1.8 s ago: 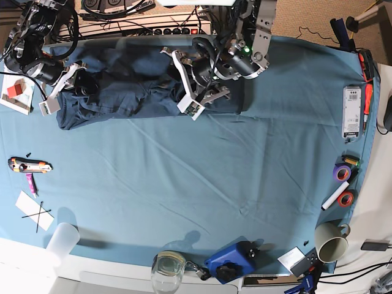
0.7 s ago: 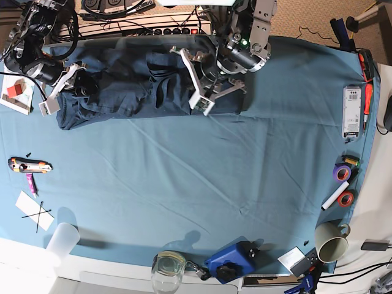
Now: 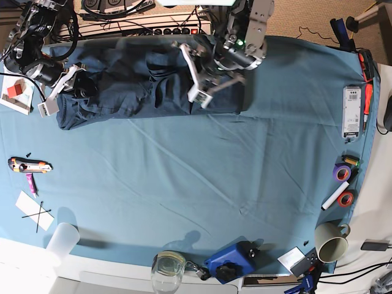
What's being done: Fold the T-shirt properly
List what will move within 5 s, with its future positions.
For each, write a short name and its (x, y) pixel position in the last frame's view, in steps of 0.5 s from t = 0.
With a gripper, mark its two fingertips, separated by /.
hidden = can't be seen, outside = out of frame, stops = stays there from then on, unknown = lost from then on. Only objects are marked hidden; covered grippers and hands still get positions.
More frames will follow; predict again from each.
dark blue T-shirt: (147, 83) (147, 83) (146, 83) (146, 83) (146, 83) (146, 83) (146, 83) (146, 83) (145, 83) (143, 85) (138, 92)
robot's left gripper: (189, 77)/(188, 77) (169, 101)/(169, 101) (152, 99)/(151, 99) (162, 103)/(162, 103) (188, 127)/(188, 127) (220, 118)/(219, 118) (264, 124)/(263, 124) (277, 113)/(276, 113) (274, 113)/(273, 112) (273, 113)/(273, 112) (276, 105)/(275, 105)
robot's right gripper: (98, 87)/(92, 89) (97, 88)/(92, 90) (97, 88)/(92, 90) (98, 88)/(92, 90) (79, 100)/(74, 102) (72, 99)/(62, 102) (64, 95)/(50, 97) (68, 95)/(59, 92) (84, 100)/(79, 96) (90, 98)/(89, 98) (70, 128)/(69, 128)

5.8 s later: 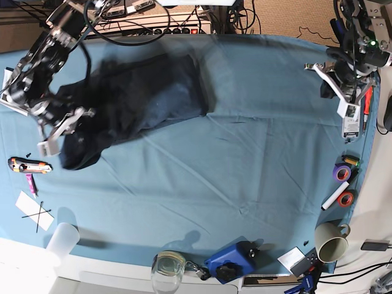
dark blue T-shirt: (129, 104) (142, 100) (154, 97) (156, 93) stops
robot's left gripper: (325, 98)/(324, 98) (329, 96)/(328, 96) (329, 96)/(328, 96) (329, 98)/(328, 98) (329, 100)/(329, 100) (323, 100)/(322, 100) (323, 100)/(323, 100) (336, 84)/(335, 84) (333, 48)/(332, 48) (319, 3)/(318, 3) outside
robot's right gripper: (96, 134)/(94, 135) (152, 121)/(150, 122) (183, 99)/(177, 105) (195, 101)/(189, 108) (214, 107)/(208, 113) (143, 112)/(142, 113) (146, 106)/(146, 106) (131, 97)/(131, 97) (109, 45)/(109, 45) outside outside

